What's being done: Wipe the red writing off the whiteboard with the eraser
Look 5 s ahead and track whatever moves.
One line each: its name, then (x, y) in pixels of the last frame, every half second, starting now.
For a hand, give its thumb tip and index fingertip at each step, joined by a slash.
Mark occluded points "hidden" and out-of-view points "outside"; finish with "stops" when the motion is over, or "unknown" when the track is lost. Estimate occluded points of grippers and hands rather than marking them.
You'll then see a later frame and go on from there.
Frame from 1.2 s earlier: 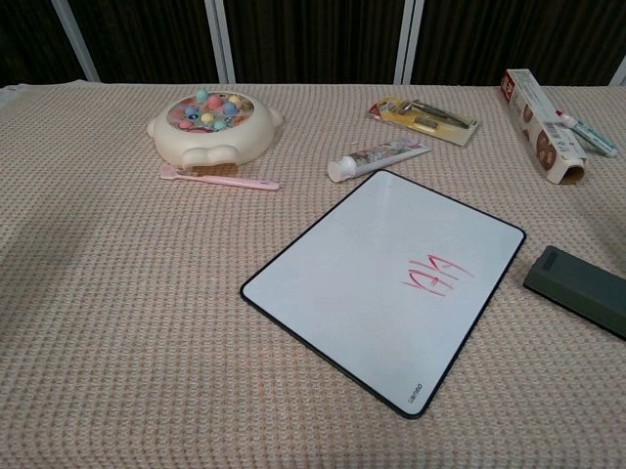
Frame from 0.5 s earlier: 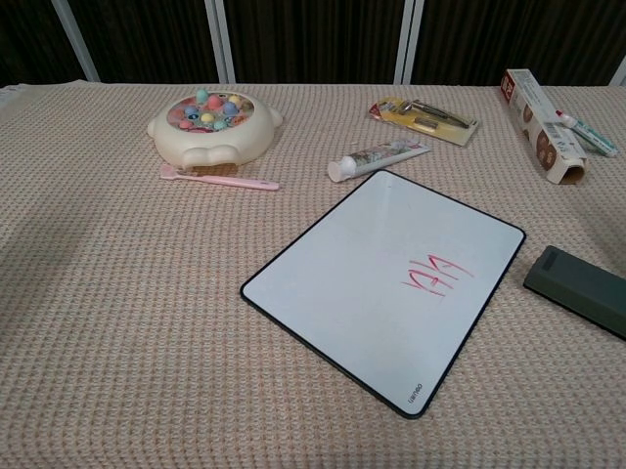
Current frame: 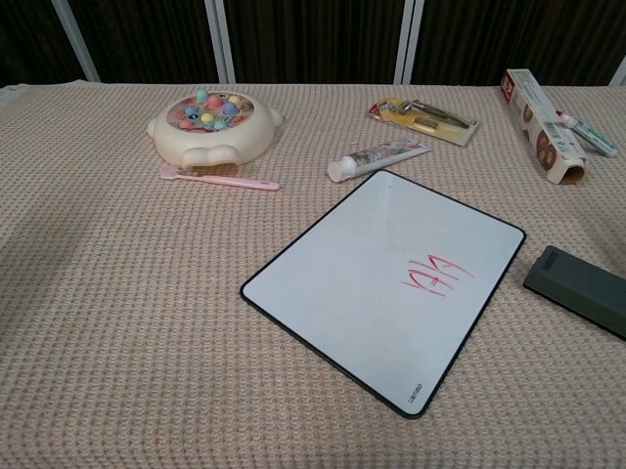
dark grey whiteboard eraser: (591, 293) (591, 293) (591, 293) (591, 293) (591, 293) (591, 293) (591, 292) (588, 291) (576, 261) (532, 212) (471, 212)
five-fingered robot hand: outside outside outside (622, 285)/(600, 182) (603, 310)/(583, 217) (594, 306)/(576, 240) (591, 306)/(576, 253) (584, 306)/(575, 258) (574, 277)/(564, 228) (535, 228)/(519, 182) (474, 227)/(458, 184)

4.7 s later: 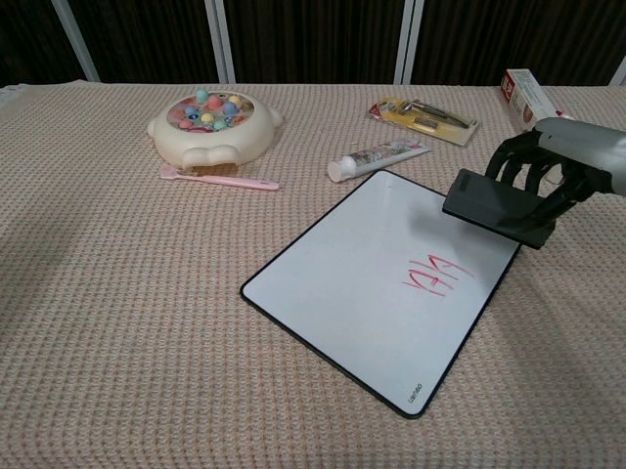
dark grey whiteboard eraser: (500, 208) (452, 214) (442, 242) (437, 275) (434, 269) (447, 235) (503, 204) (561, 216) (604, 239) (622, 253) (623, 259)
five-fingered robot hand: (503, 224)/(487, 180) (455, 230)/(439, 188) (447, 260)/(428, 216) (441, 296)/(419, 248) (438, 289)/(418, 242) (449, 255)/(433, 209) (504, 223)/(487, 177) (565, 237)/(545, 188) (611, 261)/(583, 213) (624, 262)/(591, 204) outside

